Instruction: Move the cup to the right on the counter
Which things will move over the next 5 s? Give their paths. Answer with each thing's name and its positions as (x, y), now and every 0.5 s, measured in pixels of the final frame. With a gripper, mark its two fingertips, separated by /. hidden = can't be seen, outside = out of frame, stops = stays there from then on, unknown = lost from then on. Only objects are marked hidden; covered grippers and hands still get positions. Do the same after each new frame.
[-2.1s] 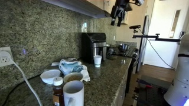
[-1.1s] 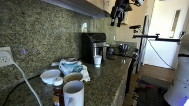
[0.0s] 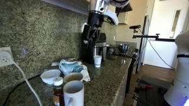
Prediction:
gripper: (92, 47)/(86, 48) (83, 58)/(76, 62) (80, 66)/(72, 73) (81, 73)/(74, 81) (85, 78)/(79, 87) (86, 78)/(80, 87) (86, 78)/(82, 87) (79, 79)/(75, 88) (75, 83)/(70, 93) (73, 88)/(71, 94) (72, 91)/(72, 92)

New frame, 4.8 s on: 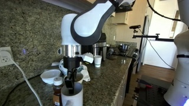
white ceramic mug: (72, 99) (69, 99) (70, 95) (70, 85) (79, 72) (94, 69) (102, 71) (102, 72) (102, 73) (102, 74) (101, 71)
gripper: (72, 90)/(71, 93) (73, 91)/(72, 92) (74, 88)/(73, 89) (74, 77)/(73, 78) (82, 65)/(82, 66) (99, 64)/(99, 65) (107, 67)/(106, 67) stops

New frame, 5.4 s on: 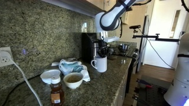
white ceramic mug: (100, 64) (104, 57) (109, 57) (113, 60) (115, 62) stops
gripper: (105, 60)/(104, 61) (109, 54)/(108, 55) (114, 54)/(113, 54) (119, 57)/(118, 58) (120, 60)/(119, 60) (120, 60)/(119, 60) (120, 60)/(119, 61) (123, 61)/(117, 61) (124, 59)/(115, 60) (124, 56)/(116, 57) (124, 49)/(115, 52)

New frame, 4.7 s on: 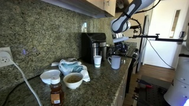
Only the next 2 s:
gripper: (124, 54)/(116, 55) (123, 48)/(115, 50) (118, 48)/(111, 50) (115, 50)/(108, 52) (117, 54)/(111, 55)

